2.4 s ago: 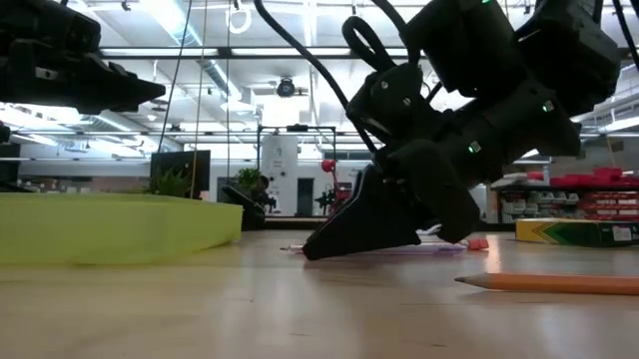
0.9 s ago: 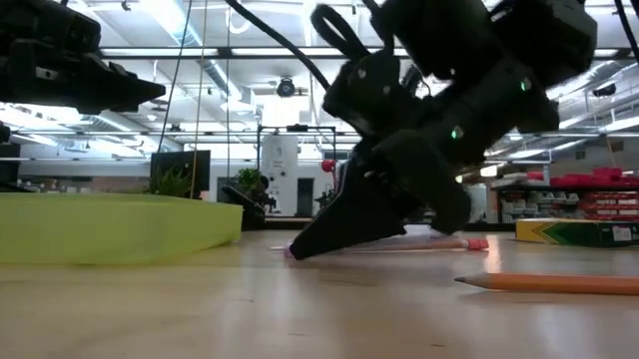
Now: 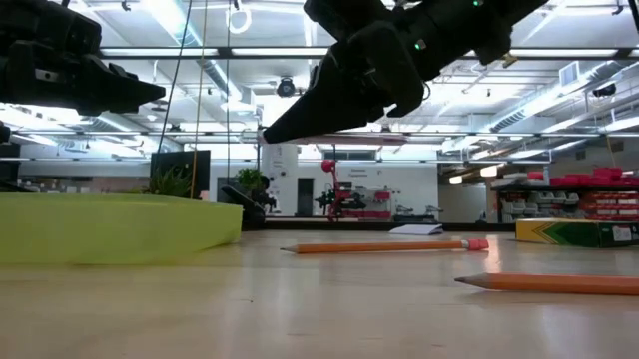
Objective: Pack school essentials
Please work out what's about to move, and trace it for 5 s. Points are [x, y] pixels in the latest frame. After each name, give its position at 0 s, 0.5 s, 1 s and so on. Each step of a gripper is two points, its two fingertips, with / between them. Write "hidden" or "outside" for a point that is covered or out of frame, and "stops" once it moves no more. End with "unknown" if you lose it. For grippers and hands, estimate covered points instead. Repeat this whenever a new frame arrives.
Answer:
pink mechanical pencil: [326, 140] [266, 127] [208, 114] [167, 104] [178, 105] [181, 138] [183, 179] [184, 205] hidden hidden hidden
robot's right gripper: [267, 141]/[267, 140] [223, 112]/[221, 110] [164, 85]/[157, 82] [142, 77]/[130, 73] [156, 74]/[143, 69] [176, 103]/[161, 98] [164, 176]/[151, 169] [168, 195]/[154, 188] [173, 201]/[150, 190] [163, 191]/[140, 178] [142, 175]/[125, 166]

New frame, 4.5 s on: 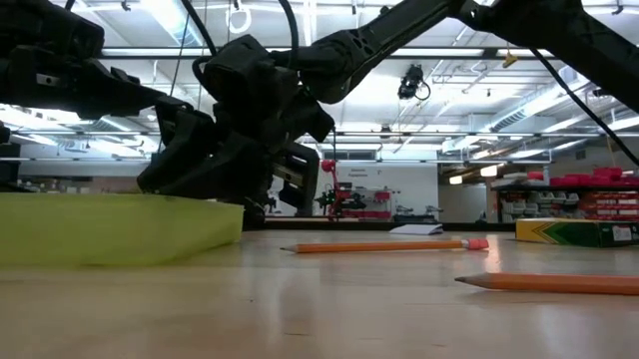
robot's right gripper: [163, 191]/[140, 178] [142, 175]/[125, 166] [150, 162]/[139, 160] [199, 133]/[193, 134] [258, 142]/[253, 146] [291, 166]/[287, 169] [371, 203]/[367, 203] [397, 214]/[386, 215] [389, 219]/[378, 218] [352, 246]/[342, 243] [320, 264]/[316, 263]

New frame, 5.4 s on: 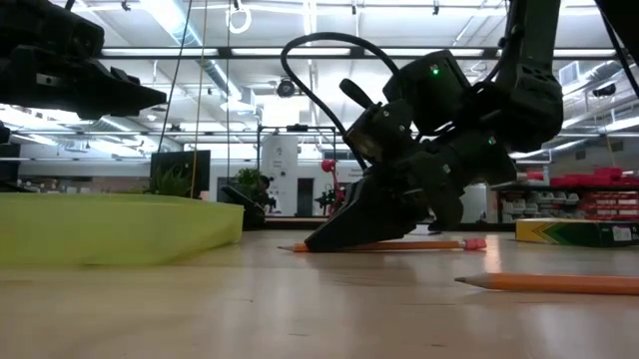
orange pencil with pink eraser cap: [383, 246] [380, 215] [348, 183] [324, 156] [300, 129] [284, 108] [250, 112] [210, 137] [192, 146] [184, 141] [178, 167]
robot's right gripper: [319, 269]/[318, 269] [311, 225]/[309, 225] [278, 190]/[276, 189] [245, 146]/[244, 145] [231, 117]/[229, 117] [223, 94]/[221, 93] [197, 95]/[195, 94] [153, 115]/[150, 113] [136, 134]/[131, 131] [134, 118]/[129, 115] [147, 156]/[141, 153]

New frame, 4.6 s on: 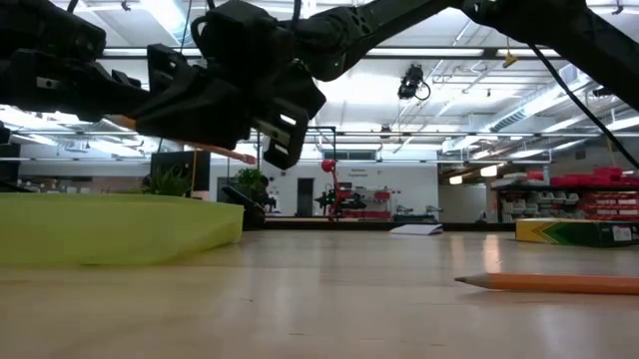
orange pencil with pink eraser cap: [182, 140] [177, 173] [176, 203] [178, 222] stops
robot's right gripper: [137, 119]/[132, 116] [147, 163]/[140, 159] [152, 187]/[137, 180] [154, 193]/[130, 182] [137, 162]/[119, 153] [166, 131]/[150, 127] [232, 104]/[223, 106] [316, 138]/[310, 142] [341, 69]/[338, 74] [413, 68]/[414, 73] [484, 122]/[494, 127]

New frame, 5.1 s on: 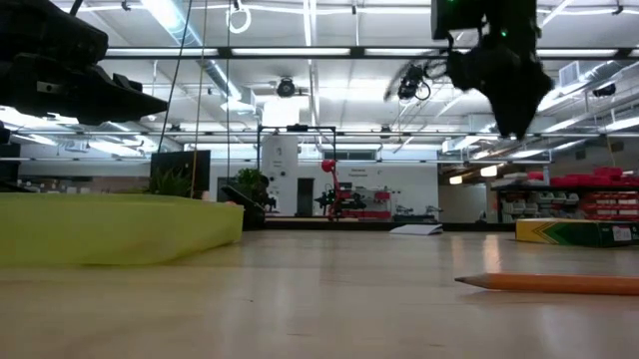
yellow and green crayon box: [582, 232] [582, 232] [579, 230] [566, 223] [558, 232] [558, 232] [558, 232] [518, 216] [470, 193] [417, 157] [347, 145]
robot's right gripper: [506, 137]/[519, 139] [565, 183]/[592, 175] [568, 216]/[602, 207] [564, 227]/[601, 219] [541, 227]/[580, 224] [548, 235]/[586, 231] [552, 249]/[588, 242] [535, 239]/[562, 235] [454, 195]/[482, 206] [395, 152]/[420, 177] [332, 139]/[358, 168]

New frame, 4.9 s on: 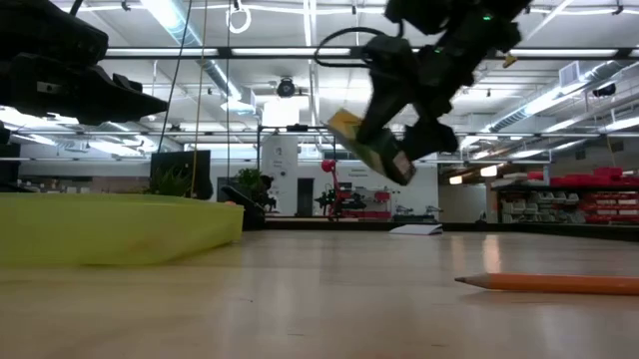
yellow and green crayon box: [370, 147] [252, 138] [173, 118] [162, 121] [156, 125] [153, 144] [143, 171] [120, 209] [106, 231] stops
robot's right gripper: [359, 144]/[385, 172] [240, 133]/[269, 164] [163, 118]/[194, 152] [150, 131]/[168, 143] [175, 155]/[159, 130] [190, 193]/[149, 148] [194, 199]/[145, 149] [196, 202]/[139, 144] [200, 178]/[161, 127] [243, 181]/[224, 142] [304, 196]/[292, 170]

